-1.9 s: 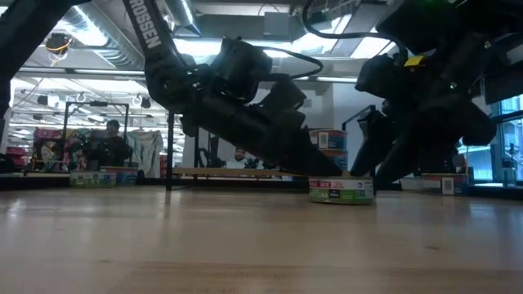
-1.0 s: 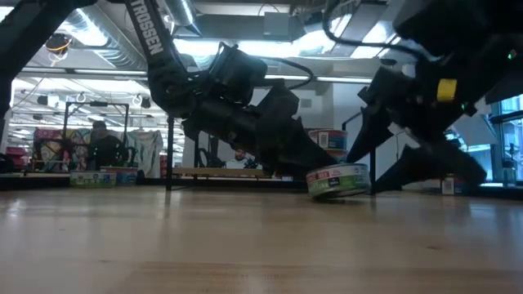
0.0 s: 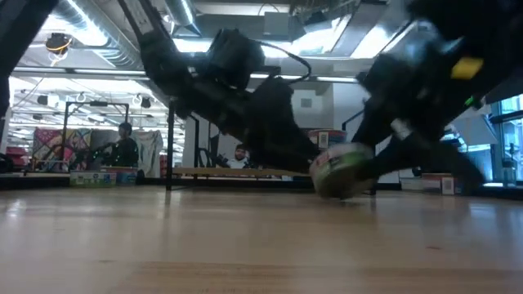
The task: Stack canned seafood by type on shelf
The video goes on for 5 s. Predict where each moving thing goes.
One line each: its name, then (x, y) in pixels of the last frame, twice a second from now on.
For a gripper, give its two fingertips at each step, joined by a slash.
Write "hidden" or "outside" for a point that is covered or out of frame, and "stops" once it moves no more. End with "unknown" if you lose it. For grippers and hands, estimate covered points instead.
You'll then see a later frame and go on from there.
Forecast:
green-label tuna can: (342, 171) (300, 148) (258, 124) (230, 139) (238, 152) (236, 160) (236, 160) (236, 160) (223, 161) (216, 161) (216, 161)
robot's left gripper: (309, 170)/(317, 158) (248, 108)/(249, 101) (187, 129)/(181, 119) (184, 129)/(178, 119) (190, 130)/(187, 121) (208, 120)/(213, 111) (238, 117)/(246, 115) (239, 148)/(248, 150) (227, 150)/(238, 153) (227, 139)/(238, 144) (216, 145)/(223, 149)
robot's right gripper: (354, 174)/(344, 159) (312, 97)/(307, 86) (258, 104)/(261, 96) (231, 133)/(234, 127) (238, 151)/(242, 142) (246, 155)/(250, 139) (323, 138)/(322, 129) (341, 148)/(336, 141) (339, 147)/(334, 140) (336, 145)/(331, 138) (334, 144)/(330, 137)

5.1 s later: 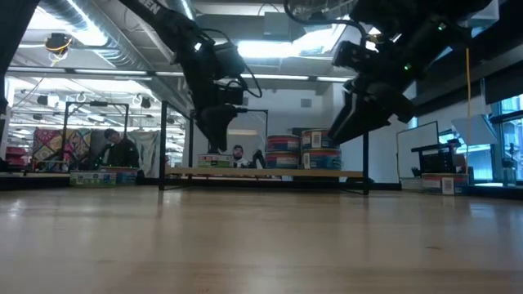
green-label tuna can: hidden hidden hidden hidden hidden hidden hidden hidden hidden (219, 196) (231, 196)
robot's left gripper: (217, 147)/(224, 150) (214, 148)/(221, 154) (211, 146)/(218, 153) (200, 96)/(206, 98) (109, 115)/(112, 112) outside outside outside (46, 182)/(6, 183) (193, 190)/(174, 194) (239, 143)/(232, 133)
robot's right gripper: (333, 142)/(329, 136) (329, 145)/(325, 140) (330, 146)/(325, 141) (330, 146)/(325, 141) (327, 144)/(322, 138) (323, 140)/(319, 135) (323, 138)/(317, 134) (338, 150)/(330, 146) (380, 173)/(367, 169) (406, 171)/(384, 166) (400, 165)/(378, 161)

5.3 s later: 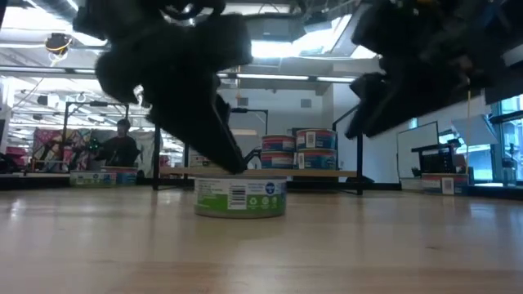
green-label tuna can: (240, 197) (246, 195) (253, 193) (257, 191) (258, 188) (260, 186) (255, 179) (253, 176) (254, 138) (263, 114) (251, 105)
robot's left gripper: (242, 171)/(236, 172) (246, 183)/(245, 182) (241, 188)/(244, 184) (244, 188)/(251, 180) (246, 189)/(256, 177) (246, 189)/(257, 175) (247, 188)/(258, 175) (248, 182)/(259, 169) (222, 130)/(227, 119) (229, 90)/(223, 94) (241, 93)/(235, 104)
robot's right gripper: (368, 134)/(349, 136) (328, 116)/(302, 121) (300, 152)/(269, 135) (292, 185)/(268, 151) (292, 205)/(270, 166) (292, 207)/(265, 165) (270, 198)/(252, 160) (271, 193)/(262, 174) (268, 144)/(262, 128) (273, 116)/(270, 103) (258, 99)/(257, 90)

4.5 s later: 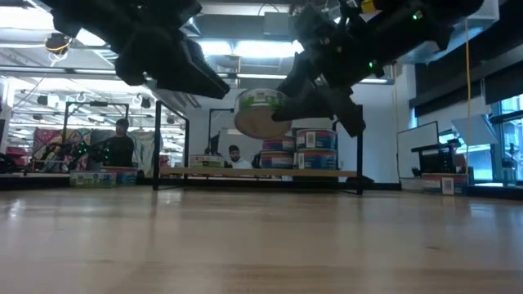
green-label tuna can: (263, 114) (251, 105) (242, 102) (219, 102) (215, 118) (208, 137) (207, 143) (207, 145) (206, 145) stops
robot's left gripper: (229, 90)/(223, 94) (241, 93)/(235, 104) (239, 96)/(236, 102) (215, 92)/(217, 99) (214, 105)/(214, 112) (207, 130)/(207, 137) (206, 135)/(206, 142) (204, 139)/(204, 148) stops
robot's right gripper: (273, 116)/(270, 103) (258, 99)/(257, 90) (255, 100)/(255, 88) (293, 119)/(287, 99) (310, 155)/(303, 139) stops

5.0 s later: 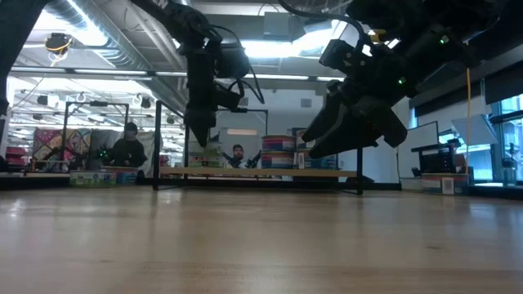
green-label tuna can: (92, 179) (92, 179) (92, 179) (92, 179) (92, 179) (92, 179) (92, 179) (92, 179) (92, 179) (98, 180) (111, 181)
robot's left gripper: (204, 137)/(203, 145) (206, 136)/(207, 144) (207, 111)/(209, 117) (146, 85)/(151, 87) (107, 133)/(113, 142) (107, 137)/(115, 146) (110, 149)/(114, 156) (95, 161)/(96, 165) (97, 173)/(97, 174) (101, 174)/(101, 174) (105, 175)/(105, 176)

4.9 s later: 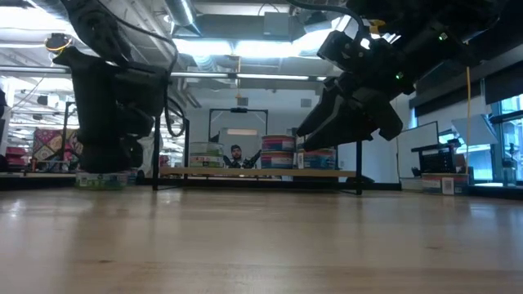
green-label tuna can: (101, 180) (149, 184) (219, 190) (236, 192) (236, 192) (249, 191) (256, 190) (253, 189) (246, 190) (250, 187) (257, 182)
robot's left gripper: (104, 175)/(104, 175) (139, 174)/(139, 174) (236, 178)/(236, 178) (257, 147)/(258, 147) (243, 163)/(241, 164) (248, 181)/(248, 181) (251, 186)/(254, 183) (246, 186)/(249, 183) (244, 168)/(240, 168) (245, 189)/(243, 189) (246, 191)/(247, 187)
robot's right gripper: (303, 147)/(298, 133) (305, 149)/(299, 135) (295, 136)/(291, 125) (299, 139)/(292, 127) (301, 123)/(284, 118) (292, 151)/(275, 137) (289, 184)/(272, 156) (288, 191)/(273, 160) (287, 189)/(272, 159) (282, 199)/(264, 166) (283, 206)/(264, 171)

